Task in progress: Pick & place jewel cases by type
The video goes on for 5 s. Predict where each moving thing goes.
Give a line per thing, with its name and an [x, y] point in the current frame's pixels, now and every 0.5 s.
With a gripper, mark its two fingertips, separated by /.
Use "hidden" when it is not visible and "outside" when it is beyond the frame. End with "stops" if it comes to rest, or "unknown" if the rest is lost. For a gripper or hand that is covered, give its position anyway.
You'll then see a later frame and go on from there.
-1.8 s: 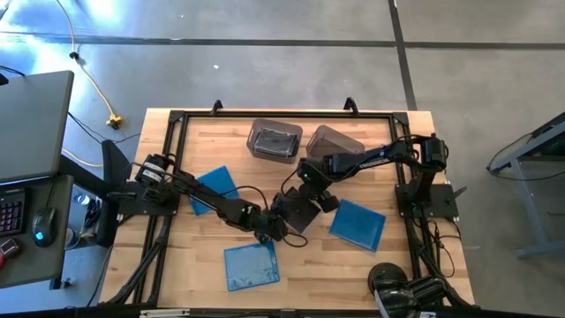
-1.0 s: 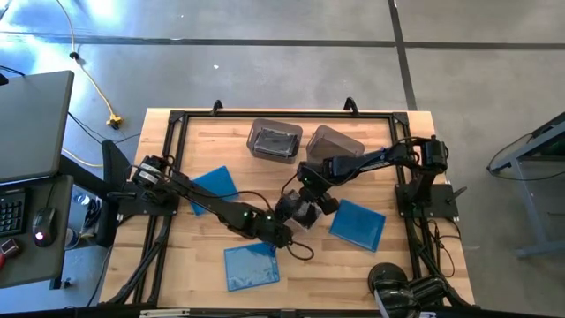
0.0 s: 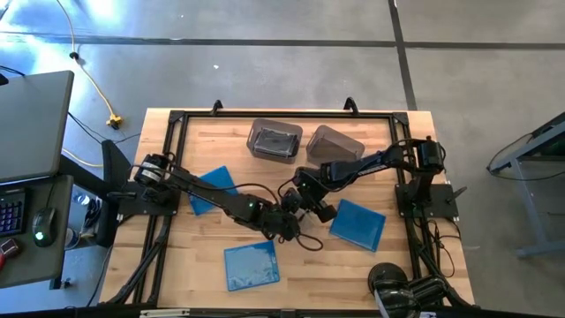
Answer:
black and clear jewel case: [295, 211] [295, 214] [293, 215] [283, 216] [276, 178] [271, 152] [273, 143] [275, 147] stops
robot's left gripper: [299, 203]/[293, 212] [295, 207]/[291, 214] [290, 212]/[289, 213] [281, 211]/[280, 213] [274, 181]/[273, 182] [265, 150]/[265, 152] [274, 149]/[274, 151] [278, 156]/[277, 157] [278, 153]/[276, 161] [264, 152]/[262, 160] [221, 157]/[226, 166]
robot's right gripper: [306, 215]/[299, 207] [304, 216]/[298, 207] [302, 214]/[297, 205] [305, 194]/[301, 183] [316, 187]/[315, 173] [318, 198]/[316, 185] [317, 198]/[315, 185] [317, 199]/[315, 185] [317, 199]/[315, 186] [317, 199]/[315, 186] [313, 206]/[312, 193]

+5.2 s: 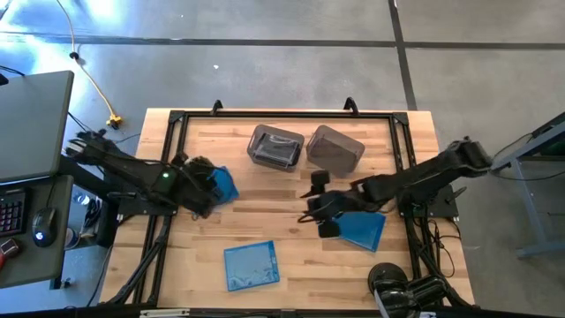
blue jewel case: [211, 190] [211, 190] [211, 190] [214, 191] [216, 192] [227, 195] [240, 198] [239, 198] [239, 198] [239, 199] [244, 202]
robot's left gripper: [209, 162]/[216, 170] [211, 173]/[218, 178] [212, 186]/[219, 192] [242, 193]/[246, 198] [231, 188]/[235, 195] [223, 193]/[228, 199] [247, 194]/[251, 200] [230, 184]/[234, 189] [229, 176]/[234, 184] [228, 187]/[234, 193] [232, 192]/[238, 197]
robot's right gripper: [303, 212]/[301, 200] [290, 212]/[289, 200] [289, 212]/[288, 200] [289, 213]/[287, 201] [289, 213]/[288, 201] [290, 214]/[288, 202] [290, 214]/[288, 202] [272, 218]/[272, 207] [265, 209]/[267, 199] [263, 215]/[266, 205] [265, 213]/[268, 204]

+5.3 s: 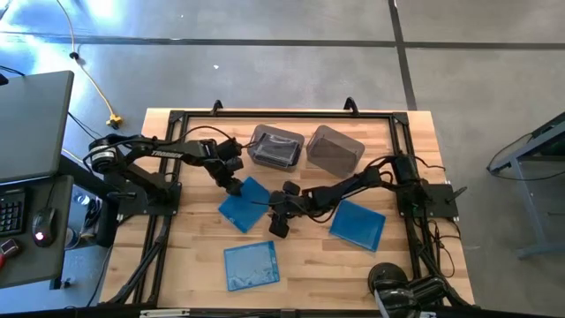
blue jewel case: [247, 204] [249, 204] [250, 205] [251, 206] [255, 207] [261, 204] [266, 203] [267, 203] [272, 204] [278, 212] [280, 214]
robot's left gripper: [238, 194]/[243, 198] [239, 198]/[244, 202] [234, 193]/[241, 196] [238, 199]/[245, 204] [243, 197]/[249, 204] [252, 190]/[257, 198] [262, 190]/[266, 198] [262, 190]/[266, 198] [270, 190]/[274, 197] [283, 204]/[285, 211] [286, 204]/[286, 211]
robot's right gripper: [267, 213]/[271, 203] [271, 212]/[274, 203] [272, 215]/[276, 205] [272, 215]/[275, 206] [276, 214]/[279, 204] [278, 214]/[281, 204] [277, 211]/[280, 201] [277, 208]/[280, 199] [280, 214]/[283, 203] [288, 213]/[292, 203] [290, 216]/[294, 206]

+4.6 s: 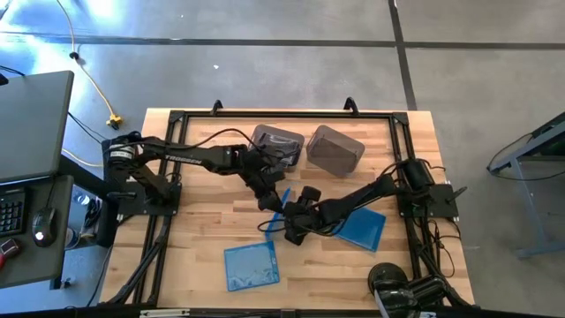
blue jewel case: [279, 214] [281, 215] [281, 215] [281, 215] [272, 217] [262, 219] [262, 218] [261, 217] [261, 217] [262, 217] [269, 219]
robot's left gripper: [282, 206]/[284, 213] [287, 202]/[287, 210] [266, 203]/[268, 213] [268, 212]/[271, 223] [271, 217]/[275, 228] [253, 210]/[258, 221] [235, 211]/[240, 222] [236, 214]/[240, 225] [242, 217]/[245, 228] [237, 218]/[241, 229] [246, 225]/[249, 236]
robot's right gripper: [289, 216]/[293, 206] [290, 216]/[294, 206] [290, 216]/[294, 206] [290, 216]/[294, 206] [289, 216]/[293, 206] [288, 216]/[292, 206] [286, 218]/[287, 207] [281, 234]/[278, 224] [276, 229]/[272, 220] stops

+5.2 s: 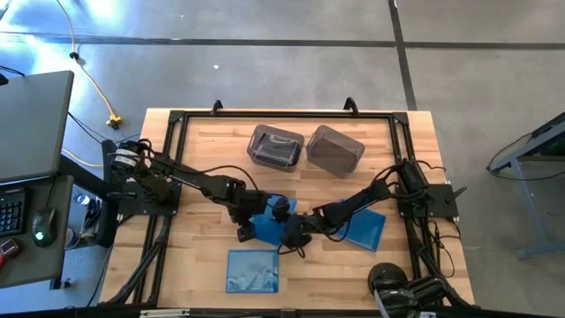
blue jewel case: [271, 220] [284, 202] [298, 179] [317, 163] [335, 149] [335, 154] stops
blue jewel case: [252, 271] [252, 271] [252, 271] [252, 271] [252, 271] [252, 271] [252, 271] [252, 271] [257, 264] [275, 236] [285, 216]
robot's left gripper: [249, 226]/[251, 236] [248, 227]/[251, 237] [253, 228]/[255, 238] [255, 222]/[257, 233] [259, 216]/[260, 227] [260, 210]/[263, 222] [253, 216]/[255, 227] [243, 248]/[237, 260] [254, 261]/[249, 274] [272, 219]/[271, 232] [283, 205]/[284, 217]
robot's right gripper: [275, 224]/[270, 217] [277, 218]/[277, 218] [298, 184]/[298, 184] [318, 141]/[319, 140] [347, 146]/[347, 145] [344, 147]/[346, 143] [337, 150]/[340, 141] [311, 171]/[313, 161] [304, 211]/[304, 201] [306, 224]/[306, 214] [298, 233]/[298, 223]

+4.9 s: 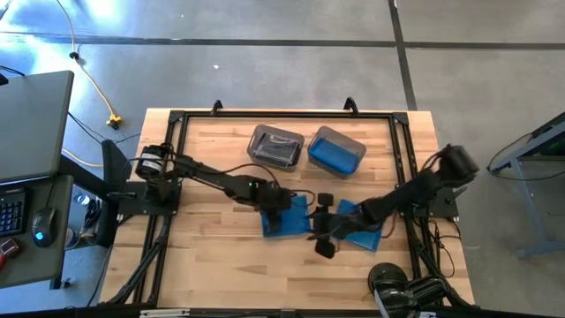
blue jewel case: [285, 216] [283, 215] [282, 213] [285, 234] [283, 232] [283, 232] [282, 231] [284, 237] [292, 239] stops
robot's left gripper: [280, 209]/[281, 221] [274, 200]/[276, 212] [271, 196]/[273, 207] [263, 231]/[266, 242] [268, 213]/[272, 224] [267, 214]/[270, 225] [266, 216]/[270, 225] [271, 227]/[273, 235] [280, 229]/[279, 237] [283, 223]/[282, 233] [287, 221]/[283, 233]
robot's right gripper: [303, 229]/[303, 220] [291, 233]/[290, 222] [302, 244]/[302, 233] [311, 232]/[313, 221] [312, 242]/[315, 231] [311, 240]/[314, 229] [304, 242]/[309, 232] [304, 241]/[309, 231] [304, 242]/[308, 231] [299, 241]/[303, 230] [299, 241]/[302, 230]

